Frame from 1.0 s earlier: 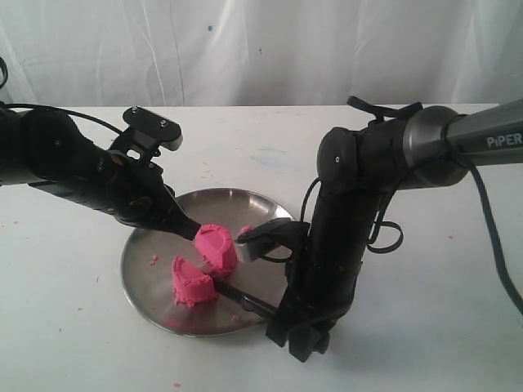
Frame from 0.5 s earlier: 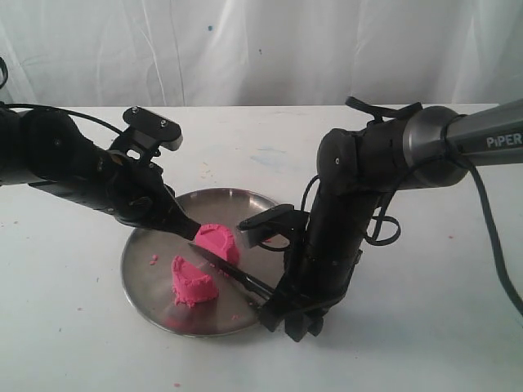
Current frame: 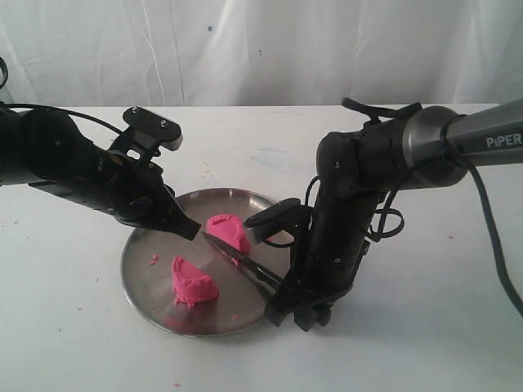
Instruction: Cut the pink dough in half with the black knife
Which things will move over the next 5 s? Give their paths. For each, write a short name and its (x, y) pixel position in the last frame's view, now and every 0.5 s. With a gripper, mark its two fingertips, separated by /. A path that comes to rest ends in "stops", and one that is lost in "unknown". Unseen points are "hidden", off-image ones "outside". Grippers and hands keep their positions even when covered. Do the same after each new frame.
black knife: (253, 267) (252, 266) (240, 229) (276, 207) (267, 214) (257, 221) (257, 233) stops
robot's left gripper: (179, 215)/(181, 216) (179, 212)/(181, 213) (172, 168)/(175, 169) (140, 156)/(143, 157) (142, 156)/(145, 157) (143, 155)/(146, 155) (143, 153)/(146, 154) (143, 153)/(146, 154) (143, 153)/(146, 154) (126, 162)/(129, 163) outside
robot's right gripper: (299, 328)/(309, 320) (292, 327)/(302, 319) (272, 282)/(283, 275) (297, 264)/(308, 260) (283, 265)/(294, 261) (277, 275)/(288, 272) (272, 276)/(290, 270) (267, 259)/(286, 253) (288, 224)/(306, 214) (300, 225)/(316, 215) (430, 183)/(431, 183)

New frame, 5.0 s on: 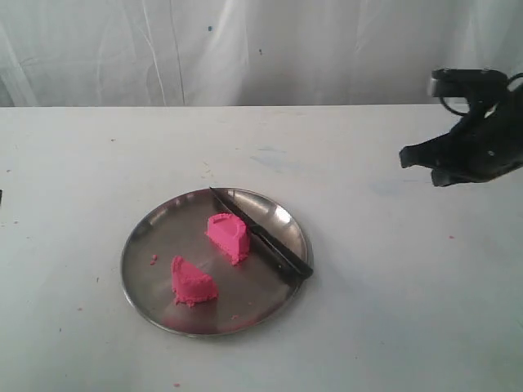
robot's right gripper: (430, 183)/(431, 183) outside outside outside outside outside stops

